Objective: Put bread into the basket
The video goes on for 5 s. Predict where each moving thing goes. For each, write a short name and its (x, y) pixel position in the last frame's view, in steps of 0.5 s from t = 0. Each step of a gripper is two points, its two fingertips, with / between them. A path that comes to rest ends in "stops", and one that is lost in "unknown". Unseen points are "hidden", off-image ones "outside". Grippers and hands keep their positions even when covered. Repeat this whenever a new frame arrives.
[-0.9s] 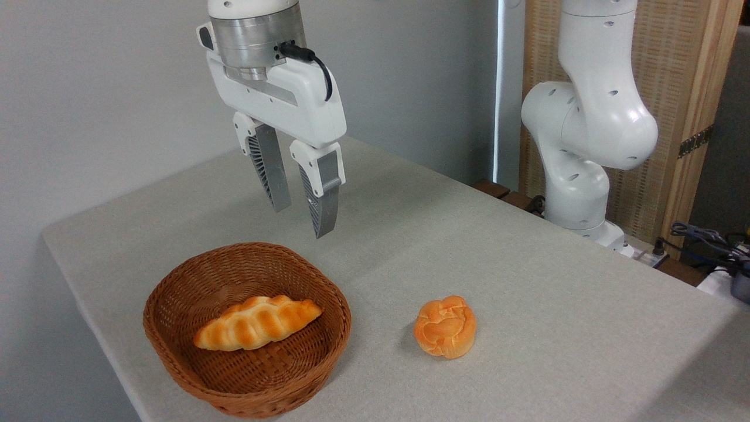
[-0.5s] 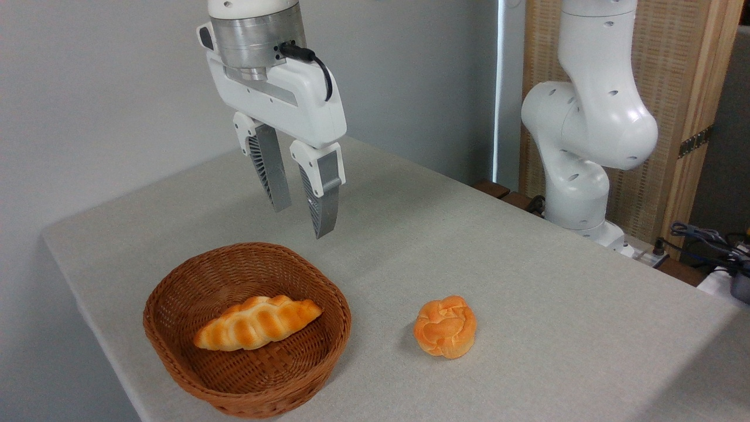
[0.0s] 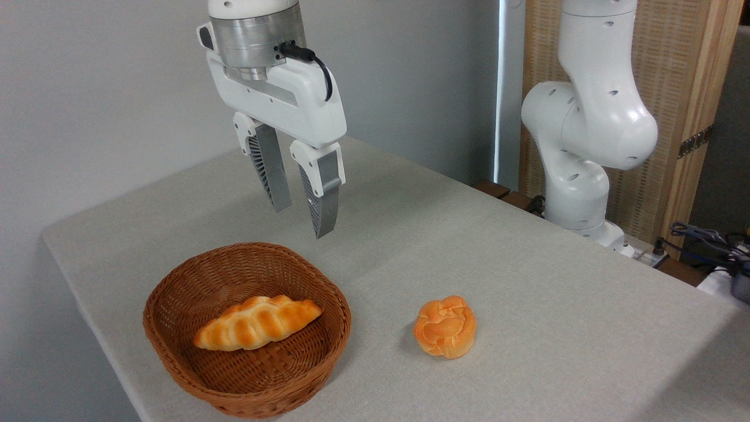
round bread roll: (445, 327) (445, 327) (445, 327) (445, 327) (445, 327) (445, 327) (445, 327) (445, 327) (444, 325) (356, 264) (300, 285)
robot gripper: (282, 209)/(325, 234) (283, 209)/(325, 235) (283, 210)/(326, 235) (300, 220)/(343, 247) (347, 248)/(389, 278) (412, 293)/(455, 325) (421, 307)/(462, 339) (427, 309)/(464, 341) (434, 311)/(455, 328) (349, 249)/(369, 266) (295, 267)/(314, 289)

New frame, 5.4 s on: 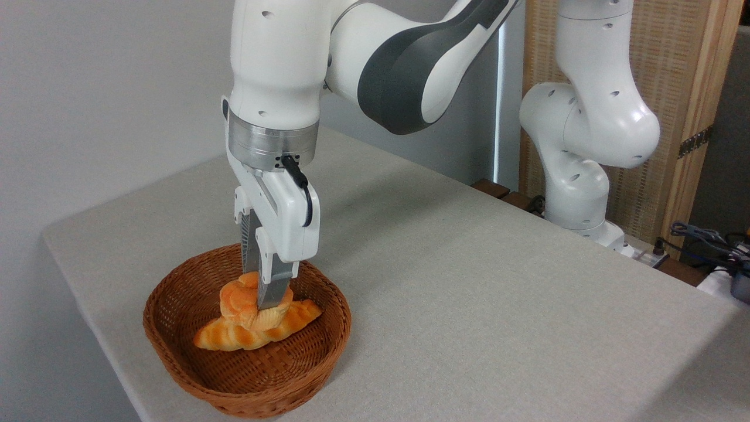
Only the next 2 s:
round bread roll: (255, 301) (246, 330) (238, 353) stops
robot gripper: (252, 281)/(270, 307) (259, 270)/(282, 306) (269, 248)/(299, 290) (282, 195)/(323, 223) (268, 190)/(311, 216)

